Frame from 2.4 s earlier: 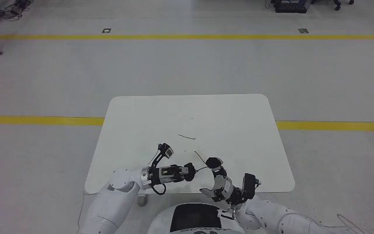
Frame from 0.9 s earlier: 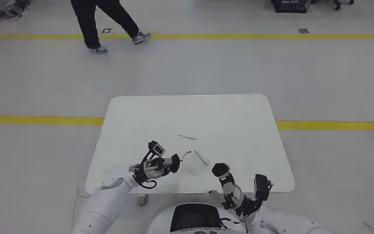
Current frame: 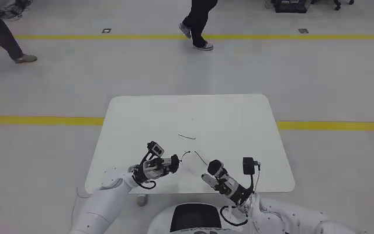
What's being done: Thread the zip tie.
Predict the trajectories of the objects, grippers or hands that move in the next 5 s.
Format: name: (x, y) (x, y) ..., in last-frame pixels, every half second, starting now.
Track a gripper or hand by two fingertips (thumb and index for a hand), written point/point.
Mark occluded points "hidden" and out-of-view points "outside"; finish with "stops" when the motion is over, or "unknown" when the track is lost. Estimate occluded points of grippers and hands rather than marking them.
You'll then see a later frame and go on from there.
black zip tie: (184, 154) (185, 154) (185, 154) (187, 155) (189, 155) (195, 152) (196, 149) (197, 146) stops
hand on the left: (176, 160)/(179, 161) (177, 160)/(180, 162) (178, 160)/(181, 162) (178, 161)/(182, 162) (181, 161)/(184, 162) (187, 159)/(191, 160) (189, 156)/(192, 157) (190, 154)/(194, 154) stops
hand on the right: (202, 176)/(208, 168) (200, 172)/(206, 169) (204, 157)/(207, 166) (255, 148)/(236, 161) (256, 155)/(234, 166) (234, 158)/(219, 170) (225, 153)/(210, 166) (216, 148)/(202, 161) (202, 151)/(198, 157) (199, 154)/(198, 156) (200, 153)/(200, 156)
robot's left gripper: (179, 160)/(179, 160) (179, 161)/(179, 161) (180, 161)/(180, 161) (181, 161)/(181, 161) (182, 161)/(182, 161) (192, 159)/(191, 159) (193, 154)/(192, 154) stops
robot's right gripper: (203, 178)/(211, 163) (200, 175)/(207, 167) (205, 158)/(209, 162) (265, 152)/(238, 165) (262, 155)/(236, 166) (233, 159)/(215, 174) (226, 155)/(210, 171) (223, 146)/(201, 165) (203, 151)/(197, 158) (200, 154)/(197, 157) (202, 154)/(199, 156)

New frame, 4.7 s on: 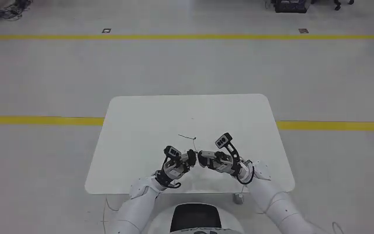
black zip tie: (194, 145) (194, 146) (196, 148) (198, 150) (198, 151) stops

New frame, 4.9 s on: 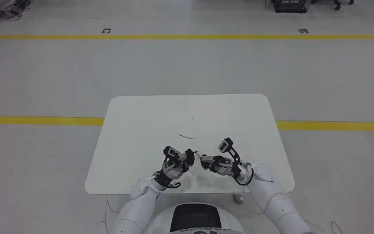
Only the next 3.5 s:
black zip tie: (198, 154) (194, 151) (191, 149) (187, 146) (182, 141) (176, 140) stops
hand on the left: (190, 153)/(193, 153) (183, 151)/(187, 150) (176, 149)/(180, 148) (169, 146)/(173, 146) (164, 142)/(168, 141) (157, 140)/(161, 139) stops
hand on the right: (201, 158)/(202, 160) (204, 156)/(203, 159) (208, 153)/(205, 159) (211, 151)/(206, 158) (223, 143)/(211, 157) (232, 144)/(217, 156) stops
robot's left gripper: (193, 153)/(193, 152) (192, 152)/(192, 152) (190, 151)/(189, 151) (173, 146)/(173, 146) (167, 141)/(167, 141) (160, 140)/(160, 140) stops
robot's right gripper: (200, 159)/(200, 159) (200, 159)/(200, 159) (200, 159)/(200, 159) (210, 151)/(206, 157) (224, 143)/(209, 159) (234, 144)/(215, 158) stops

